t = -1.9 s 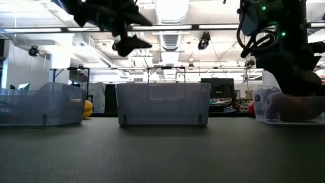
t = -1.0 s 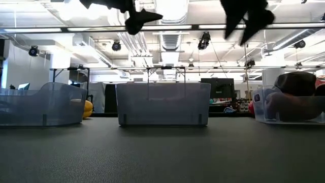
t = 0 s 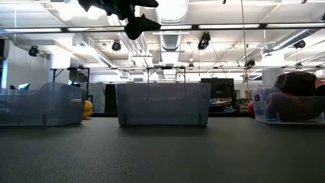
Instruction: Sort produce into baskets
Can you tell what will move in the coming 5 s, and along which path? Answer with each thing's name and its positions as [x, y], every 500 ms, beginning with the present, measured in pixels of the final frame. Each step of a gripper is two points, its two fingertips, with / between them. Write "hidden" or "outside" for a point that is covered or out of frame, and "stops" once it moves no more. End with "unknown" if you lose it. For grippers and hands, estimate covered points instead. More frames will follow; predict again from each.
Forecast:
red bell pepper: hidden hidden hidden hidden hidden [276, 48] [201, 83] [165, 101] stops
left gripper: [161, 26]/[159, 5] [160, 7]/[156, 0] [156, 0]/[152, 0] [154, 2]/[151, 0] [154, 1]/[151, 0] [142, 1]/[139, 0] [100, 7]/[95, 0] [77, 27]/[72, 0] [128, 48]/[123, 0] [167, 63]/[160, 27] [174, 87]/[179, 95]
right gripper: outside outside outside outside outside [274, 44]/[284, 59] [208, 85]/[193, 101] [188, 112]/[162, 114] [244, 103]/[233, 94] [305, 81]/[312, 90] outside

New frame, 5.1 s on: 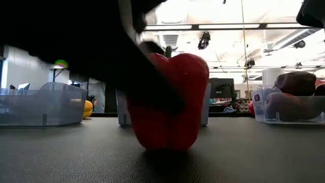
red bell pepper: [167, 101] [164, 101] [150, 95] [167, 57] [155, 78] [151, 90] [145, 105] [144, 108] stops
red bell pepper: [257, 107] [257, 107] [257, 107] [257, 107] [257, 107] [257, 107] [257, 107] [257, 107] [250, 99] [225, 87] [197, 75]
left gripper: [175, 91]/[183, 109] [185, 104]/[209, 121] [163, 103]/[163, 121] [172, 69]/[166, 77] [158, 86]/[154, 92] [155, 97]/[152, 103] [153, 103]/[149, 108] [153, 103]/[147, 109] [148, 95]/[140, 98] [132, 86]/[127, 91] [114, 77]/[114, 85]
right gripper: outside outside [299, 73]/[310, 75] [223, 17]/[235, 21] [222, 22]/[241, 23] [231, 74]/[249, 73] [251, 101]/[264, 98] [249, 108]/[264, 106] [243, 102]/[257, 99] [215, 89]/[234, 85] [183, 76]/[206, 71]

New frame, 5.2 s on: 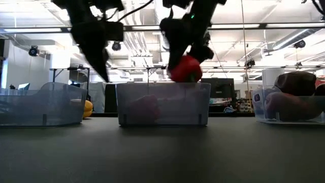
red bell pepper: [185, 70] [179, 90] [173, 106] stops
left gripper: [107, 74]/[109, 83] [96, 76]/[97, 85] [88, 77]/[89, 86] [97, 74]/[98, 77] [102, 64]/[104, 49] [61, 41]/[65, 30] [19, 18]/[25, 11] outside outside outside outside
right gripper: [170, 70]/[196, 65] [168, 93]/[184, 87] [165, 108]/[174, 102] [159, 84]/[167, 80] [157, 36]/[168, 42] [169, 26]/[177, 30] [181, 17]/[186, 18] [179, 18]/[172, 9] [175, 23]/[158, 2] [195, 20]/[192, 0] [197, 24]/[199, 0]

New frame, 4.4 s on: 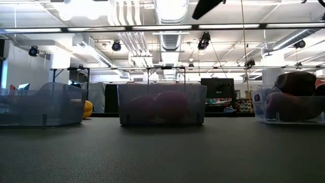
red bell pepper: hidden hidden hidden [7, 107] [37, 105] [69, 105] [68, 104] [48, 100] [85, 73] [140, 43] [164, 43]
left gripper: outside outside outside [9, 86]/[0, 89] [58, 96]/[0, 103] [107, 83]/[21, 105] [127, 87]/[15, 96] [110, 99]/[1, 94] [117, 72]/[56, 75] [145, 43]/[126, 45] [161, 43]/[158, 42]
right gripper: [194, 19]/[190, 0] [196, 23]/[197, 0] [199, 26]/[207, 0] [199, 24]/[227, 0] [199, 29]/[252, 1] [240, 18]/[286, 38] [268, 25]/[303, 72] [268, 44]/[304, 81] [265, 56]/[302, 90] [242, 57]/[284, 90] [215, 50]/[263, 86]

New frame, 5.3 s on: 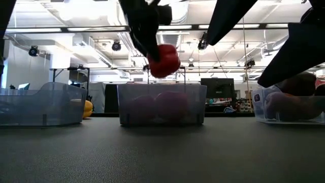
red bell pepper: [164, 61] [146, 87] [149, 96] stops
translucent plastic basket: [162, 105] [157, 105] [154, 104] stops
left gripper: [160, 58]/[157, 62] [146, 84]/[140, 88] [161, 50]/[167, 38] [181, 20]/[186, 2] [144, 41]/[156, 35] [99, 70]/[111, 71] [84, 87]/[97, 88] [76, 101]/[90, 101] [79, 107]/[93, 106] [84, 106]/[95, 105] [110, 82]/[117, 84]
right gripper: [210, 44]/[261, 85] [210, 46]/[259, 85] [224, 48]/[264, 78] [236, 14]/[261, 51] [258, 28]/[273, 52] [232, 67]/[252, 75] [222, 78]/[242, 79] [217, 80]/[236, 79] [220, 83]/[238, 82] [220, 83]/[238, 83] [223, 81]/[236, 80]

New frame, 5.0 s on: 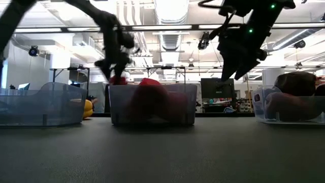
red bell pepper: [170, 107] [170, 107] [170, 107] [170, 107] [171, 107] [171, 107] [166, 108] [161, 108] stops
red bell pepper: [149, 98] [149, 98] [149, 98] [149, 98] [149, 99] [149, 99] [139, 99] [129, 99] stops
red bell pepper: [118, 83] [156, 43] [174, 7] [185, 52] [181, 77] [181, 82] [171, 82] [159, 82] [156, 83] stops
translucent plastic basket: [153, 104] [153, 104] [153, 104] [153, 104] [153, 104] [153, 104] [145, 105] [138, 105] stops
left gripper: [110, 82]/[117, 84] [147, 49]/[159, 43] [165, 18]/[175, 6] [170, 61]/[186, 59] [165, 81]/[184, 76] [145, 66]/[160, 59] [121, 52]/[133, 46] [114, 46]/[124, 41] [118, 49]/[125, 44] [94, 64]/[97, 64] [67, 82]/[73, 80]
right gripper: [223, 81]/[236, 80] [227, 68]/[231, 68] [256, 18]/[262, 41] [246, 12]/[259, 52] [243, 2]/[268, 9] [213, 6]/[227, 19] [190, 55]/[199, 65] [187, 66]/[196, 73] [216, 28]/[219, 43] [274, 42]/[279, 45] outside

